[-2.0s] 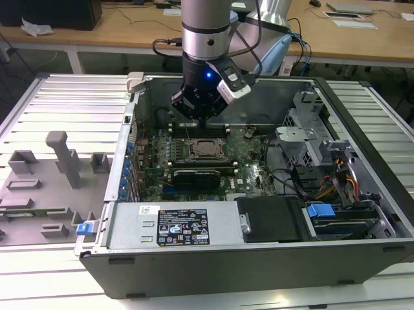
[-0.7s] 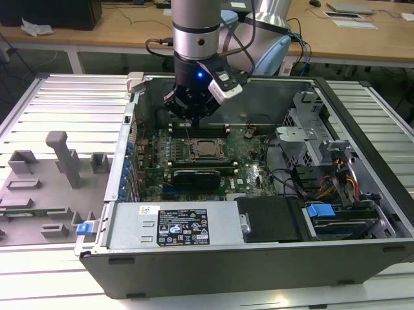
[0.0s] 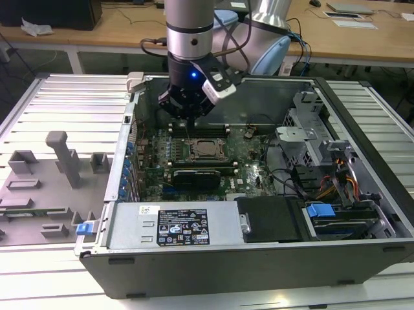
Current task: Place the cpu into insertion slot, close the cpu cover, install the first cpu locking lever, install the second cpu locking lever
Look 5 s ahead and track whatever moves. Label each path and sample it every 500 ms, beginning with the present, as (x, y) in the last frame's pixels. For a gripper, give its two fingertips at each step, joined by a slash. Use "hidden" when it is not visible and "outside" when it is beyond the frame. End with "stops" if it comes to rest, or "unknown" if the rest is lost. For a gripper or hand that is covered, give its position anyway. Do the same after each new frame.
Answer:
thin metal cpu locking lever: (187, 131) (187, 131) (187, 131) (187, 131) (187, 131) (187, 131) (187, 131) (188, 131) (191, 130) (195, 131) (198, 132)
gripper: (191, 131)/(190, 131) (188, 131)/(188, 131) (184, 130)/(184, 130) (181, 126)/(180, 126) (179, 122)/(178, 122) (178, 120)/(178, 120) (180, 120)/(180, 120) (184, 121)/(183, 121) (188, 121)/(188, 121) (194, 122)/(194, 122) (195, 122)/(195, 122)

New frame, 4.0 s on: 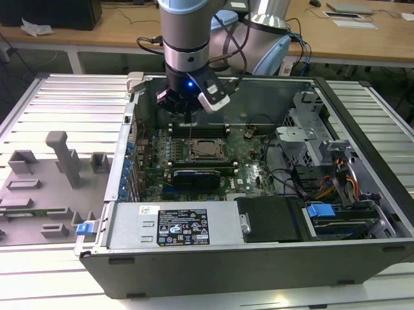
thin metal cpu locking lever: (191, 130) (195, 131) (198, 132) (202, 133) stops
gripper: (188, 121)/(188, 121) (194, 122)/(194, 122) (195, 122)/(195, 122) (196, 123)/(196, 123) (198, 124)/(198, 124) (200, 124)/(199, 125) (202, 125)/(202, 125) (204, 127)/(204, 127) (205, 129)/(205, 129) (206, 131)/(206, 131) (207, 132)/(207, 132)

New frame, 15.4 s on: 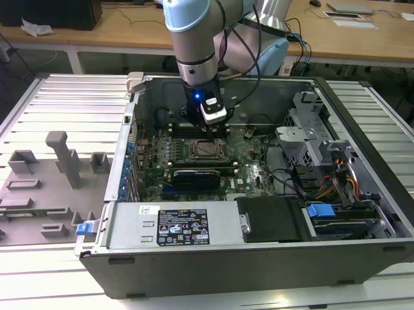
gripper: (212, 138)/(212, 138) (212, 138)/(212, 138) (212, 138)/(212, 138) (212, 136)/(212, 136) (213, 134)/(212, 134) (212, 135)/(212, 135) (211, 138)/(211, 138) (211, 141)/(211, 141) (211, 143)/(211, 143) (207, 144)/(207, 144) (206, 145)/(206, 145)

